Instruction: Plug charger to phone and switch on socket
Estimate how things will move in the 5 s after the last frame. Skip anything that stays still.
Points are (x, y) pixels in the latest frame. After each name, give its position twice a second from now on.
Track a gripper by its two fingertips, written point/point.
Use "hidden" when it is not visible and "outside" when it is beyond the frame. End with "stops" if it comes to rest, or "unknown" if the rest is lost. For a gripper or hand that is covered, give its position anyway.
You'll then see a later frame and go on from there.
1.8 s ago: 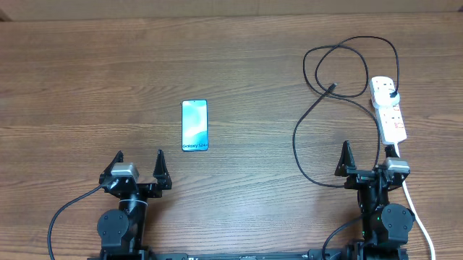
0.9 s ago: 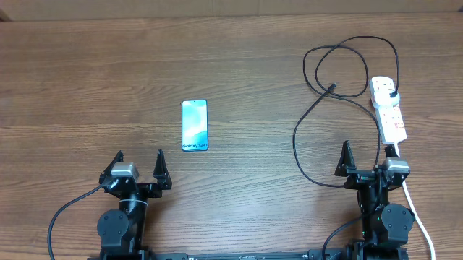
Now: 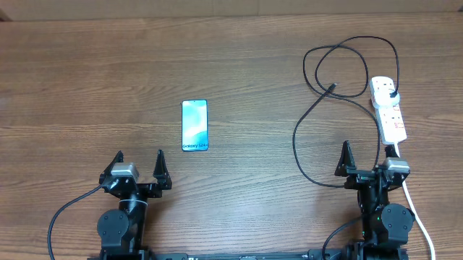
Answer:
robot's left gripper: (122, 154)/(160, 152) (122, 154)/(160, 152) (122, 154)/(160, 152) (121, 154)/(159, 152) (108, 148)/(150, 145) (99, 149)/(137, 141) (101, 144)/(139, 141) (97, 126)/(135, 121) (117, 76)/(154, 73) (159, 75)/(189, 83) (169, 90)/(198, 94)

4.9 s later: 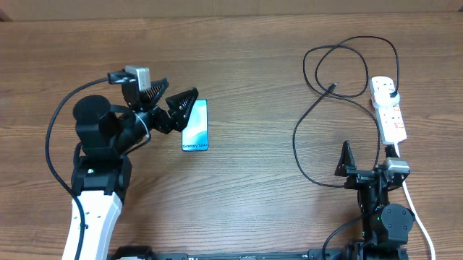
robot's left gripper: (167, 83)/(195, 91) (171, 93)/(206, 91) (175, 106)/(209, 102) (188, 113)/(223, 114) (186, 119)/(220, 116) (186, 128)/(219, 123) (183, 115)/(216, 112) (175, 114)/(208, 111) (181, 126)/(212, 126) stops

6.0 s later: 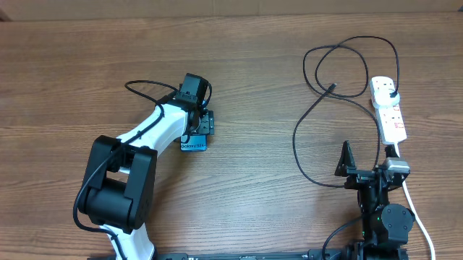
blue-screen Galaxy phone: (193, 126) (199, 126) (214, 131) (230, 131) (246, 130) (257, 128) (261, 127) (262, 123) (263, 119) (264, 114) (264, 112)
robot's left gripper: (182, 129)/(207, 128) (188, 129)/(212, 127) (205, 135)/(227, 131) (222, 139)/(242, 133) (241, 135)/(256, 128) (254, 134)/(263, 124) (258, 132)/(264, 119) (258, 131)/(265, 114) (260, 127)/(267, 106) (261, 123)/(268, 100) (261, 122)/(268, 99)
robot's right gripper: (347, 143)/(386, 146) (347, 143)/(386, 147) (347, 143)/(386, 146) (347, 143)/(387, 146) (347, 143)/(386, 146) (347, 143)/(386, 146) (347, 143)/(386, 147) (347, 143)/(386, 147) (346, 142)/(380, 147) (310, 162)/(313, 163) (307, 167)/(308, 166)

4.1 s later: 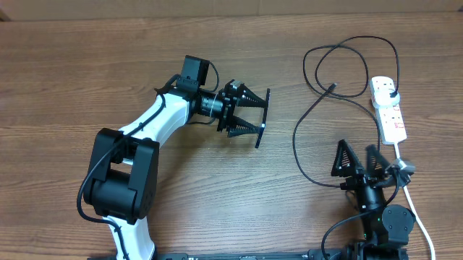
robot's right gripper: (342, 142)/(367, 146) (310, 163)/(308, 167) (305, 168)/(308, 169) (313, 168)/(321, 170) (321, 153)/(336, 163) (323, 142)/(345, 154) (299, 128)/(330, 137) (266, 131)/(304, 135) (252, 124)/(290, 131) (249, 119)/(285, 127) (250, 115)/(278, 121)

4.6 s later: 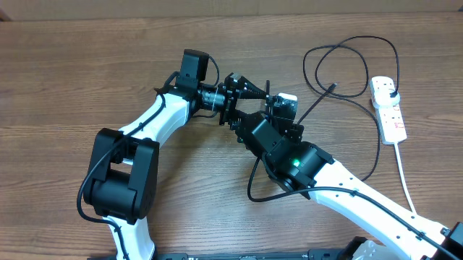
blue-screen Galaxy phone: (265, 110) (265, 110) (265, 110) (265, 110) (264, 111) (263, 113) (326, 136) (364, 159) (302, 144) (255, 155) (243, 160)
robot's left gripper: (261, 119)/(268, 97) (261, 119)/(268, 97) (261, 119)/(268, 97) (261, 119)/(268, 97) (260, 123)/(270, 93) (248, 109)/(253, 81) (244, 108)/(246, 93) (207, 149)/(232, 148) (219, 144)/(235, 131) (233, 152)/(242, 130) (233, 154)/(240, 134)
robot's right gripper: (250, 119)/(285, 126) (249, 114)/(275, 119) (256, 118)/(270, 120) (262, 118)/(266, 119) (262, 119)/(265, 120) (266, 122)/(267, 122) (326, 152)/(326, 152) (360, 168)/(360, 168) (292, 150)/(292, 150) (248, 155)/(248, 155) (237, 162)/(237, 162)

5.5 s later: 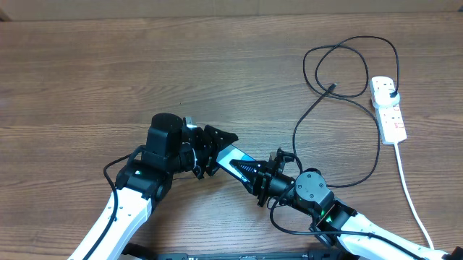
blue-screen Galaxy phone: (236, 161) (231, 155) (229, 153) (221, 172) (231, 176) (245, 165) stops
robot's left gripper: (229, 152)/(235, 136) (230, 147)/(231, 144) (229, 145)/(229, 144) (215, 163)/(216, 162) (228, 167)/(228, 166) (247, 157)/(247, 157) stops
robot's right gripper: (231, 166)/(231, 166) (232, 163)/(232, 163) (230, 162)/(229, 178) (237, 164)/(246, 188) (269, 150)/(286, 168) (314, 115)/(341, 135) (309, 101)/(335, 117) (318, 88)/(331, 107) (313, 92)/(322, 106) (314, 96)/(320, 105) (314, 97)/(317, 102)

